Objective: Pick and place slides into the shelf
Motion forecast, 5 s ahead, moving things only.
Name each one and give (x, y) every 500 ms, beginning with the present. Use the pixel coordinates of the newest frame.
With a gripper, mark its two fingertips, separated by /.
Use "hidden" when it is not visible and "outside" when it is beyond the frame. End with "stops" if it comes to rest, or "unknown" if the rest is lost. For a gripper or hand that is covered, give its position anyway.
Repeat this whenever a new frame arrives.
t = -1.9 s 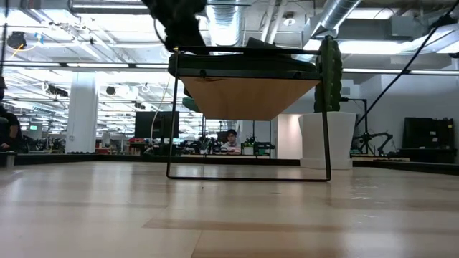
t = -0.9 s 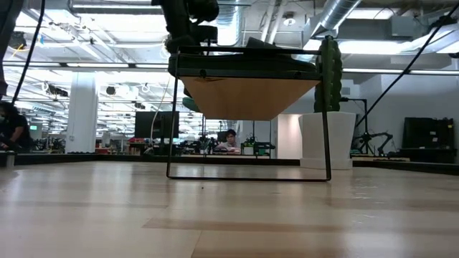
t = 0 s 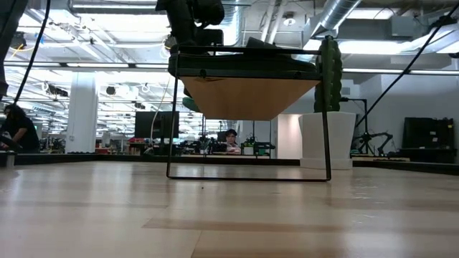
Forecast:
robot's left gripper: (204, 89)/(204, 89) (205, 88)/(205, 88) (206, 85)/(206, 85) (207, 88)/(207, 88) (202, 91)/(202, 91) (201, 91)/(201, 91) (204, 88)/(204, 88) (195, 79)/(195, 79) (190, 25)/(190, 25) outside (181, 12)/(181, 12)
robot's right gripper: outside outside outside outside outside outside outside outside (290, 27)/(290, 27) (278, 71)/(278, 71) (275, 96)/(275, 96)

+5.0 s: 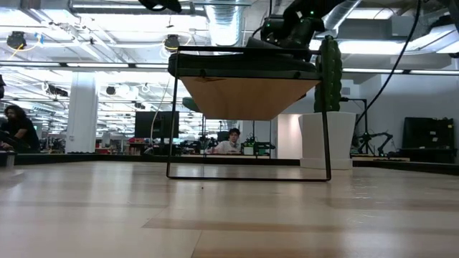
black slide sandal: (244, 62) (243, 59) (242, 53) stops
robot's left gripper: (181, 12)/(181, 12) (181, 11)/(181, 11) (181, 11)/(181, 11) (181, 11)/(181, 11) (181, 11)/(181, 11) (181, 11)/(181, 11) (181, 11)/(181, 11) (193, 46)/(193, 46) (188, 33)/(188, 33) (177, 2)/(177, 2) outside
robot's right gripper: (275, 96)/(275, 96) (274, 95)/(274, 95) (276, 92)/(276, 92) (266, 84)/(266, 84) (259, 90)/(259, 90) (262, 85)/(262, 85) (264, 81)/(264, 81) (254, 19)/(254, 19) outside outside outside

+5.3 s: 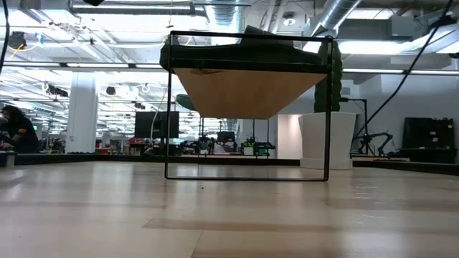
green slide sandal: hidden hidden hidden hidden hidden hidden hidden (228, 20) (232, 32) (234, 44) (231, 50)
robot's right gripper: outside outside outside outside outside outside outside outside (226, 21)/(226, 21) (228, 33)/(228, 33) (226, 37)/(226, 37)

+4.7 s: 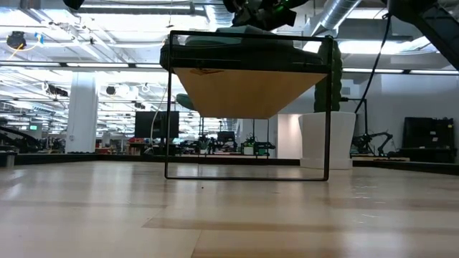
green slide sandal: (232, 46) (230, 53) (227, 59) (225, 65) (223, 71) (215, 85) (216, 88) (217, 90) stops
robot's right gripper: (227, 33)/(227, 33) (222, 43)/(222, 43) (217, 51)/(217, 51) (217, 60)/(217, 60) (218, 60)/(218, 60) (208, 69)/(208, 69) (210, 75)/(210, 76) (207, 72)/(213, 79) (204, 68)/(217, 82) (215, 57)/(227, 71) outside/(263, 13)

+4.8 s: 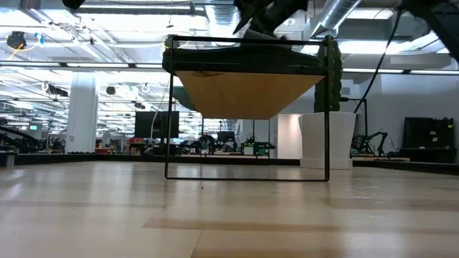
robot's left gripper: outside outside outside outside (86, 7)/(86, 7) (89, 21)/(89, 21) (87, 35)/(87, 35) stops
robot's right gripper: (233, 35)/(245, 50) outside outside outside (387, 5)/(371, 23) (390, 37)/(376, 55) stops

